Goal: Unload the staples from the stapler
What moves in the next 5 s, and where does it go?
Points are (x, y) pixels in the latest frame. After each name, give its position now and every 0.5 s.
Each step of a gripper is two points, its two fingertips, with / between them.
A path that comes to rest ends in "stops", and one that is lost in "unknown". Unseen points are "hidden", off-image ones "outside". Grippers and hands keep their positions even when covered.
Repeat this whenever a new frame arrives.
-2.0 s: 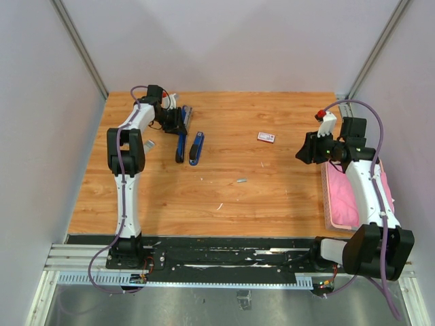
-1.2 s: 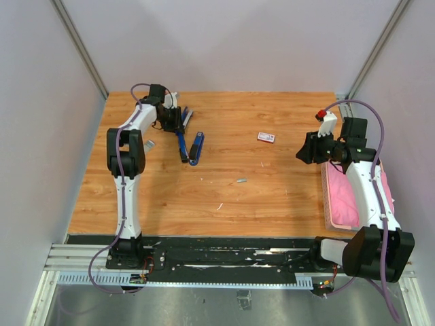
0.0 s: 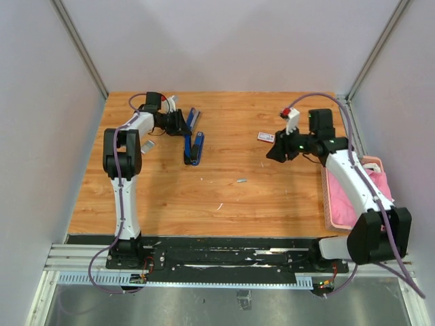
robot's right gripper: (267, 155)/(273, 151) (228, 141)/(234, 136) (212, 138)/(217, 134) (188, 155)/(194, 144) (185, 158)/(192, 146) (186, 163)/(194, 153) (179, 170)/(186, 160) (177, 173)/(184, 163) (178, 167)/(186, 156) (183, 152)/(192, 142) (184, 147)/(194, 138)

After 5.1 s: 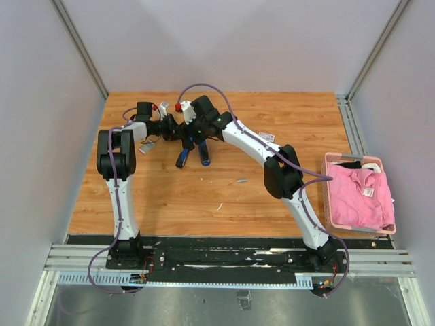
robot's right gripper: (184, 147)/(194, 138) (185, 149)/(194, 140) (187, 148)/(197, 140) (185, 158)/(195, 150) (189, 159)/(199, 150) (193, 159)/(202, 151) (191, 161)/(195, 156) (185, 162)/(189, 157) (185, 163)/(191, 155) (188, 160)/(196, 152) (195, 164)/(202, 157)

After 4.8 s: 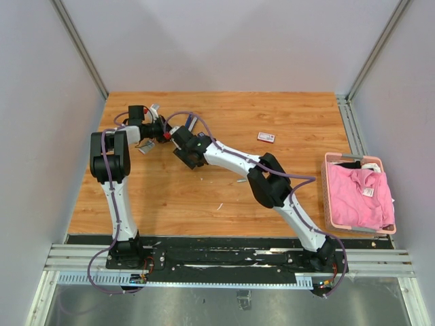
long unfolded blue stapler: (190, 138) (190, 138) (186, 134) (189, 135) (188, 137) (181, 140) (179, 143) (177, 145) stops
robot's left gripper: (181, 137)/(181, 137) (181, 137)/(181, 137) (177, 139)/(180, 135) (176, 140)/(180, 135) (175, 137)/(180, 132) (175, 133)/(179, 127) (173, 129)/(177, 124) (171, 128)/(176, 123) (171, 133)/(177, 128) stops
robot's right gripper: (193, 162)/(200, 154) (200, 161)/(203, 157) (202, 154)/(205, 149) (198, 148)/(199, 143) (188, 156)/(188, 150) (184, 160)/(184, 154) (180, 164)/(178, 160) (177, 168)/(175, 163) (177, 169)/(174, 163) (180, 177)/(174, 164) (178, 182)/(176, 164)

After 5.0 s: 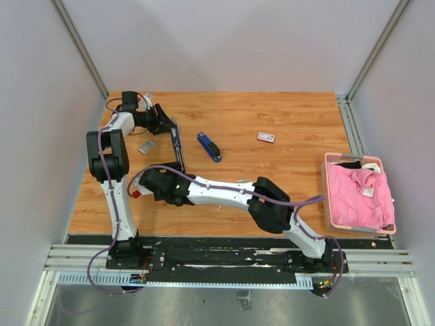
long unfolded blue stapler: (177, 148) (177, 148) (177, 148) (177, 148) (177, 147) (177, 143) (178, 138) (179, 138) (179, 137) (180, 137) (181, 133)
robot's left gripper: (170, 131)/(176, 126) (160, 121)/(171, 117) (167, 137)/(182, 139) (169, 145)/(181, 148) (173, 142)/(181, 144) (174, 139)/(180, 140) (180, 127)/(186, 127) (182, 121)/(185, 121) (176, 118)/(190, 118) (169, 142)/(182, 142) (176, 145)/(182, 145)
robot's right gripper: (178, 181)/(176, 162) (201, 151)/(209, 130) (251, 145)/(264, 130) (262, 150)/(277, 136) (262, 150)/(276, 136) (262, 150)/(276, 136) (263, 150)/(278, 136) (263, 151)/(277, 138) stops

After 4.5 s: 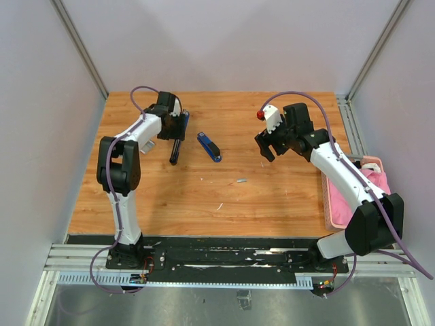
long unfolded blue stapler: (179, 137) (181, 133) (183, 130) (185, 121) stops
blue stapler with black top: (209, 147) (209, 147) (209, 147) (209, 147) (209, 147) (209, 147) (209, 147) (209, 147) (208, 147) (211, 148) (224, 153)
robot's left gripper: (169, 138)/(182, 139) (175, 144)/(182, 145) (178, 138)/(183, 138) (182, 126)/(187, 126) (176, 126)/(192, 126) (142, 121)/(165, 120) (145, 133)/(165, 133) (152, 128)/(172, 131) (152, 131)/(172, 135) (153, 130)/(172, 136) (175, 128)/(188, 142)
robot's right gripper: (262, 153)/(276, 140) (262, 153)/(276, 140) (262, 153)/(276, 140) (261, 154)/(274, 141) (235, 161)/(246, 146) (212, 153)/(223, 142) (218, 157)/(223, 152) (223, 161)/(230, 152) (212, 153)/(221, 144) (215, 155)/(219, 151) (238, 162)/(240, 157)

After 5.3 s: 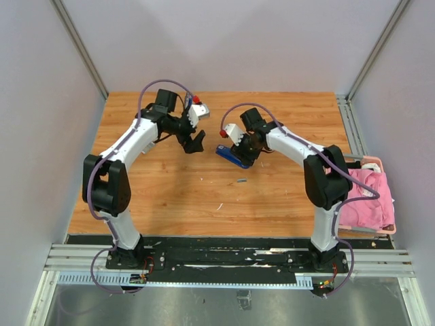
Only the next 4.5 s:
robot's left gripper: (196, 132)/(204, 150) (233, 143)/(233, 162) (241, 153)/(240, 168) (243, 156)/(243, 162) (236, 153)/(239, 157) (238, 148)/(241, 152) (239, 148)/(242, 152) (239, 150)/(242, 154) (241, 146)/(248, 156) (239, 150)/(246, 158)
robot's right gripper: (244, 164)/(249, 155) (277, 152)/(287, 143) (280, 162)/(291, 153) (276, 161)/(286, 156) (261, 155)/(267, 155) (252, 153)/(256, 155) (249, 151)/(252, 154) (246, 152)/(247, 152) stops

